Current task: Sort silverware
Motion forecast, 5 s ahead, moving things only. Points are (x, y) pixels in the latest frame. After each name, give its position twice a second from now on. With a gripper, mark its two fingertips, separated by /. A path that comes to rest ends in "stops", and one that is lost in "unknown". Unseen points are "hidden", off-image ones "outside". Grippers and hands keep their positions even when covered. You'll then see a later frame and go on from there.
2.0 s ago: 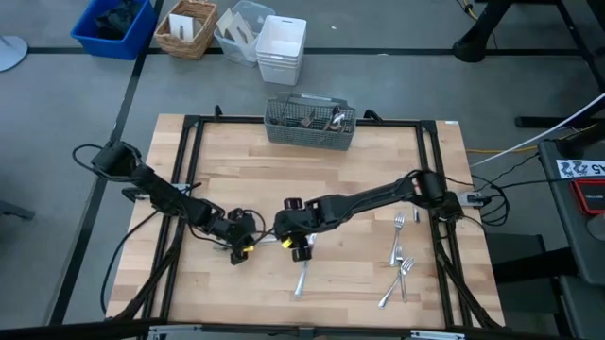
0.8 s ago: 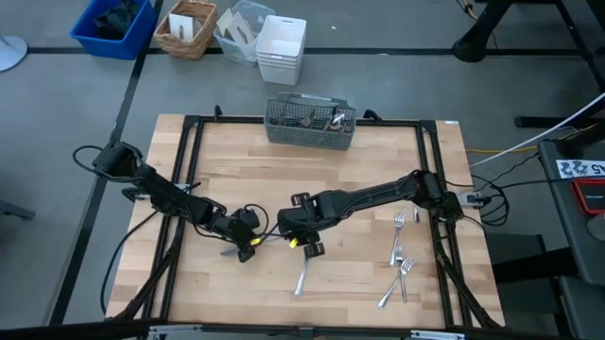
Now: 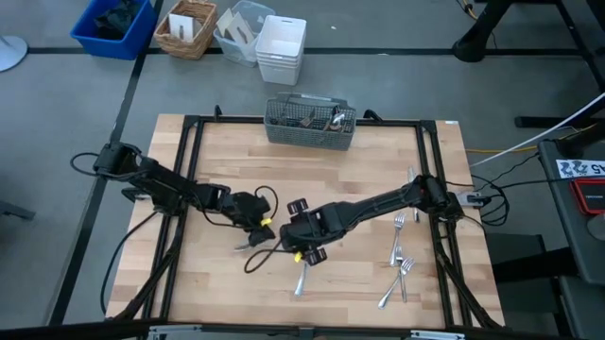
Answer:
silver table knife: (265, 240) (268, 237) (269, 236) (270, 236) (279, 219) (292, 191) (302, 154) (286, 124) (275, 119) (269, 121) (265, 123)
robot's left gripper: (275, 236)/(275, 237) (280, 231)/(280, 233) (284, 231)/(284, 232) (285, 231)/(285, 233) (287, 229)/(287, 230) (289, 188)/(289, 190) (272, 136)/(272, 139) (267, 130)/(268, 133) (265, 131)/(266, 133) (260, 117)/(264, 127) (259, 115)/(264, 127)
robot's right gripper: (299, 237)/(295, 226) (297, 235)/(294, 224) (296, 233)/(293, 222) (293, 229)/(292, 225) (297, 227)/(296, 225) (313, 207)/(313, 205) (329, 149)/(329, 148) (307, 131)/(307, 130) (288, 123)/(288, 121) stops

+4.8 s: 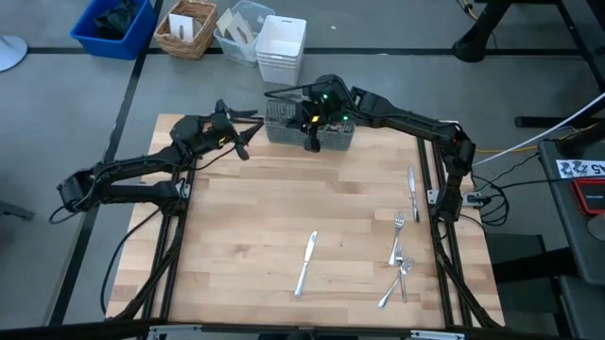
silver table knife: (266, 122) (265, 124) (264, 126) (264, 125) (266, 122) (268, 110) (266, 98) (266, 104) (269, 115) (272, 118) (275, 122)
robot's left gripper: (257, 111)/(263, 122) (260, 116)/(264, 127) (261, 122)/(263, 126) (262, 124)/(262, 124) (261, 120)/(261, 120) (255, 108)/(255, 108) (251, 101)/(251, 101) (246, 99)/(246, 99) (256, 108)/(256, 108) (267, 114)/(268, 115) (267, 102)/(272, 107)
robot's right gripper: (287, 126)/(287, 124) (287, 126)/(287, 125) (287, 127)/(287, 125) (287, 127)/(287, 125) (287, 127)/(287, 119) (297, 110)/(298, 101) (314, 99)/(316, 90) (333, 97)/(335, 88) (340, 113)/(342, 104) (338, 128)/(339, 120) (339, 145)/(339, 137)

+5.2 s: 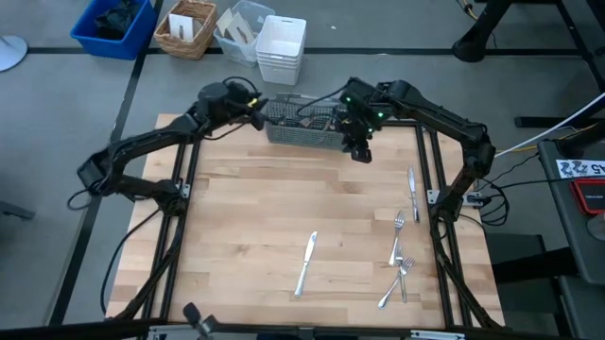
silver fork: (396, 239) (396, 239) (396, 239) (396, 239) (396, 239) (396, 239) (396, 239) (396, 239) (395, 239) (379, 235) (354, 222)
robot's left gripper: (262, 95)/(268, 100) (268, 114)/(272, 119) (300, 170)/(300, 178) (308, 194)/(308, 202) (316, 193)/(315, 201) (316, 192)/(315, 201) (316, 192)/(315, 201) (316, 192)/(315, 200) (316, 192)/(315, 200) (316, 192)/(315, 200) (304, 187)/(304, 195)
robot's right gripper: (344, 152)/(344, 145) (370, 171)/(371, 164) (381, 191)/(383, 187) (399, 200)/(402, 195) (404, 205)/(407, 199) (402, 209)/(405, 204) (401, 215)/(404, 209) (398, 212)/(401, 206) (398, 217)/(401, 211) (395, 217)/(396, 217) (367, 202)/(367, 202)

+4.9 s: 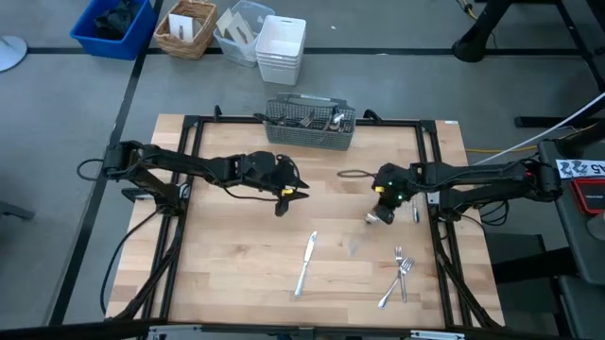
silver fork: (363, 230) (337, 165) (312, 128) (298, 125) (297, 125) (300, 125) (304, 123) stops
robot's left gripper: (309, 188)/(309, 196) (294, 182)/(295, 189) (294, 179)/(295, 186) (294, 179)/(295, 186) (294, 179)/(295, 186) (294, 179)/(295, 186) (295, 203)/(295, 210) (297, 211)/(297, 219) stops
robot's right gripper: (375, 209)/(375, 209) (349, 154)/(349, 154) (326, 115)/(326, 115) (309, 107)/(309, 106) (306, 115)/(306, 113) (319, 110)/(319, 103) (345, 116)/(347, 109) (372, 205)/(374, 198) (396, 233)/(399, 226) (397, 260)/(402, 255) (395, 275)/(400, 270)

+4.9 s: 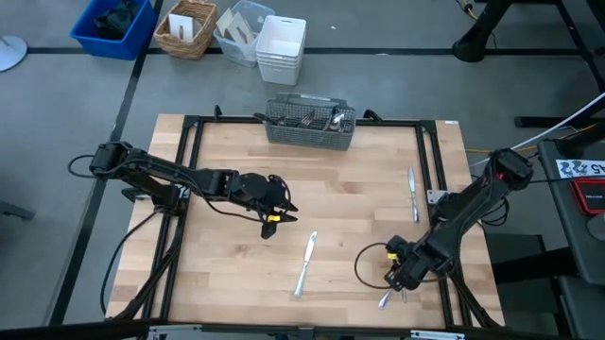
silver fork: (397, 281) (397, 281) (397, 281) (397, 282) (403, 284) (397, 281) (389, 267) (370, 220) (352, 173) (311, 138) (297, 127)
silver fork: (402, 273) (402, 273) (402, 273) (402, 273) (401, 273) (395, 273) (389, 272) stops
robot's left gripper: (298, 211)/(297, 219) (298, 210)/(297, 219) (298, 210)/(297, 219) (298, 210)/(297, 219) (298, 210)/(297, 219) (298, 210)/(297, 218) (300, 209)/(299, 217) (297, 183)/(297, 191) (293, 160)/(295, 168) (272, 138)/(276, 145) (268, 124)/(272, 131)
robot's right gripper: (396, 274)/(401, 269) (396, 274)/(401, 269) (397, 274)/(402, 269) (398, 272)/(404, 267) (399, 268)/(400, 266) (391, 260)/(391, 259) (379, 254)/(380, 254) (365, 221)/(365, 221) (349, 161)/(350, 161) (307, 140)/(307, 139) (295, 107)/(295, 106)

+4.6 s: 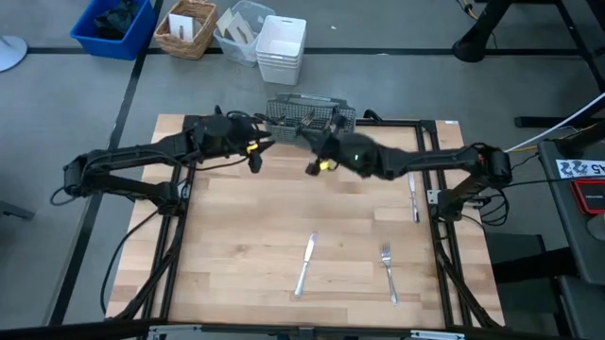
silver fork: (302, 131) (296, 127) (291, 122) (288, 120) (290, 122) (293, 124) stops
robot's left gripper: (271, 135)/(274, 142) (268, 123)/(272, 130) (266, 120)/(270, 127) (266, 120)/(270, 127) (266, 121)/(270, 127) (265, 122)/(270, 128) (271, 141)/(274, 148) (279, 166)/(280, 174) (286, 186)/(286, 194) stops
robot's right gripper: (303, 132)/(303, 131) (294, 101)/(295, 101) (294, 102)/(294, 102) (293, 107)/(294, 105) (292, 108)/(295, 102) (298, 104)/(302, 97) (327, 157)/(328, 149) (366, 216)/(368, 209) (382, 234)/(383, 227) (388, 243)/(389, 237) (386, 247)/(386, 240)

